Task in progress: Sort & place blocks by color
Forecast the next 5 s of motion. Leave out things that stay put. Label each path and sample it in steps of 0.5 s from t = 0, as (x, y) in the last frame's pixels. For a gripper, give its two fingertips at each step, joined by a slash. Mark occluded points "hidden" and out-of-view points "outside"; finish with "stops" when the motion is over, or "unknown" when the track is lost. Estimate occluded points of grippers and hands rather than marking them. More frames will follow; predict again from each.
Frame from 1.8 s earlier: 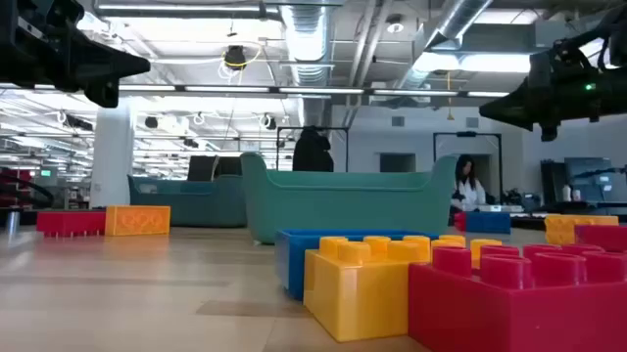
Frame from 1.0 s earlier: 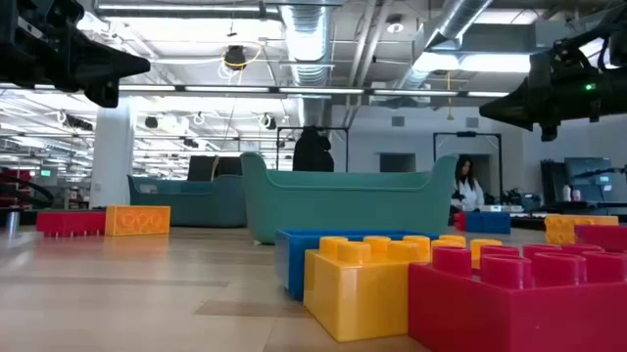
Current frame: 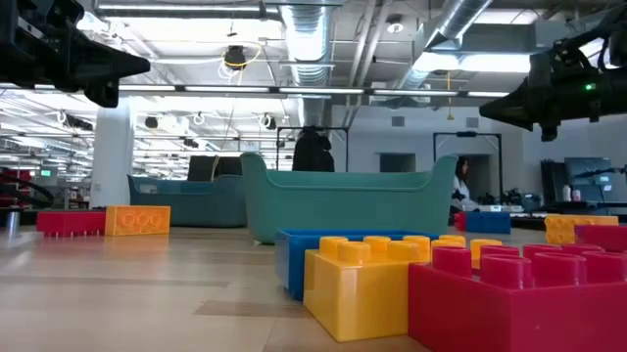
robot's left gripper: (147, 68)/(147, 68) (147, 67)/(147, 67) (147, 68)/(147, 68) (147, 67)/(147, 67) (147, 67)/(147, 67) (150, 67)/(150, 67) (152, 57)/(150, 50) (151, 83)/(150, 73) (152, 131)/(153, 123) (156, 132)/(161, 125) (151, 140)/(152, 127)

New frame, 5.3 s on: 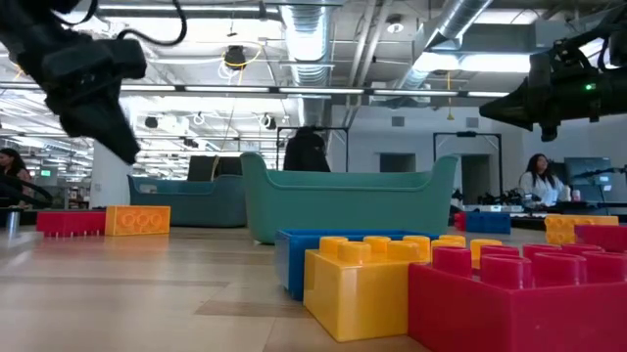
red toy brick: (72, 223) (72, 223) (71, 223) (77, 209) (119, 145) (160, 80) (188, 94) (213, 127) hidden hidden hidden
robot's left gripper: (133, 163)/(136, 156) (99, 193)/(106, 192) (83, 204)/(94, 203) (82, 226)/(97, 229) (62, 221)/(64, 229) (170, 73)/(176, 74) (202, 97)/(207, 98) (222, 130)/(227, 128) (206, 148)/(227, 141) (225, 71)/(226, 42) (174, 33)/(156, 6)

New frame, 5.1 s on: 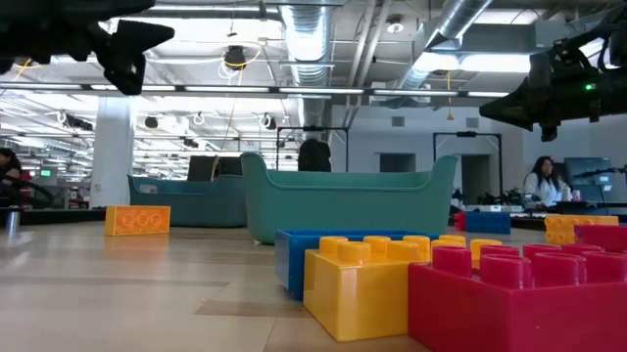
robot's left gripper: (173, 30)/(157, 6) (184, 47)/(175, 33) (191, 8)/outside outside (229, 13)/(225, 4) (228, 9)/(228, 9) (224, 22)/(224, 22) (212, 31)/(212, 31) (213, 34)/(213, 34) stops
robot's right gripper: (481, 111)/(482, 114) (481, 111)/(482, 114) (480, 109)/(482, 114) (483, 107)/(484, 114) (487, 85)/(488, 90) (474, 72)/(475, 77) (452, 110)/(455, 113) (458, 164)/(469, 168) (483, 202)/(504, 201) (484, 223)/(500, 220) (486, 220)/(491, 219)

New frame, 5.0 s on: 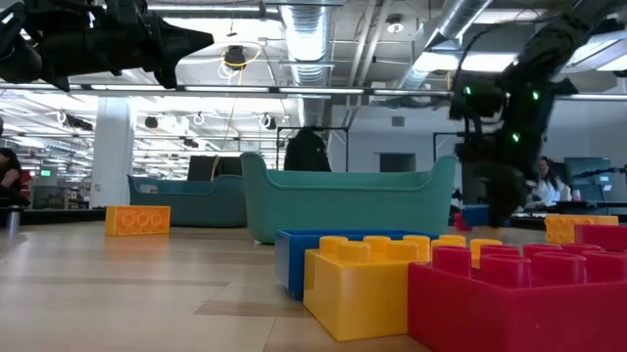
blue toy brick: (485, 216) (410, 113) hidden hidden hidden hidden hidden hidden hidden hidden hidden
yellow toy brick: (138, 220) (138, 220) (138, 220) (138, 220) (138, 220) (138, 220) (138, 220) (138, 220) (138, 220) (234, 125) (298, 125)
robot's left gripper: (213, 38)/(213, 38) (213, 37)/(213, 37) (213, 36)/(213, 36) (214, 40)/(214, 40) (214, 40)/(214, 40) (217, 64)/(217, 64) (204, 124)/(204, 123) (146, 184)/(144, 174) (119, 238)/(119, 236) (221, 139)/(221, 136) (301, 132)/(303, 128)
robot's right gripper: (486, 220)/(491, 219) (398, 104)/(400, 110) (373, 140)/(374, 145) (374, 118)/(377, 126) (426, 123)/(432, 127) (451, 139)/(465, 145) (428, 104)/(436, 107) stops

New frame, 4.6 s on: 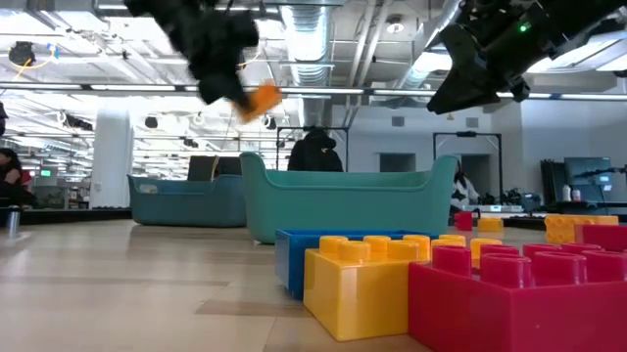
yellow toy brick: (258, 102) (308, 131) hidden hidden hidden hidden hidden hidden hidden hidden hidden
robot's left gripper: (256, 110)/(256, 106) (304, 141)/(307, 137) (315, 113)/(318, 102) (281, 40)/(278, 31) (226, 52)/(224, 45) (214, 29)/(211, 20) (213, 21)/(209, 12) (208, 18)/(202, 6) (211, 27)/(205, 16) stops
robot's right gripper: (427, 106)/(435, 109) (426, 108)/(434, 111) (428, 111)/(436, 114) (426, 115)/(435, 118) (408, 143)/(419, 148) (367, 143)/(376, 152) (349, 51)/(359, 64) (452, 114)/(465, 118) (495, 150)/(511, 152) (527, 146)/(542, 149) (538, 177)/(554, 183)

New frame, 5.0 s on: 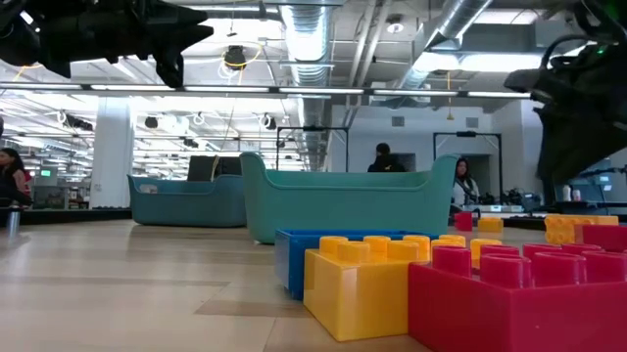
red toy brick: (609, 241) (609, 241) (609, 241) (609, 241) (608, 241) (605, 241) (602, 241) (600, 241) (599, 241) (598, 241) (593, 241)
robot's right gripper: (538, 177)/(554, 183) (555, 190)/(572, 195) (594, 148)/(606, 156) outside (615, 178)/outside outside (612, 189)/(617, 204) outside outside (588, 228)/(607, 233) outside

